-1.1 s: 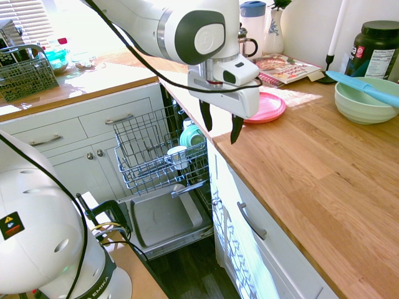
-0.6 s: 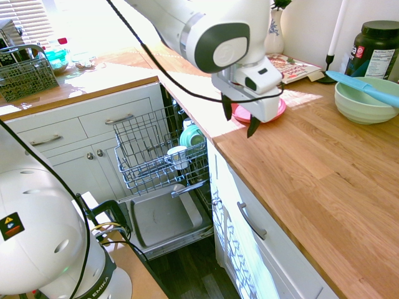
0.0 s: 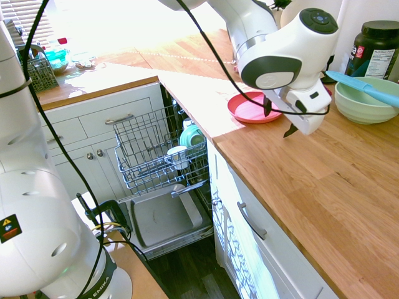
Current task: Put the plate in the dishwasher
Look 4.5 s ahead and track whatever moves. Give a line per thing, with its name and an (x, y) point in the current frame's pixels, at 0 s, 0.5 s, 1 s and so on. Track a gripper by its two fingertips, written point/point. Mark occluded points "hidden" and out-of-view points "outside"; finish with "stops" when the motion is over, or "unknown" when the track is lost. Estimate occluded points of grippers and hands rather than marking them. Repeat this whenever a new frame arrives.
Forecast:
pink plastic plate: (257, 107) (256, 107) (252, 106) (250, 98) (234, 78) (186, 63) (157, 112) (161, 120) (161, 129) (162, 134)
robot gripper with black fingers: (266, 116)/(284, 137) (267, 109)/(284, 126) (260, 113)/(269, 121) (265, 103)/(270, 109) (255, 78)/(257, 81) (202, 51)/(204, 52) (162, 96)/(164, 96) (159, 101)/(162, 100) (158, 111)/(161, 110) (160, 117)/(162, 116)

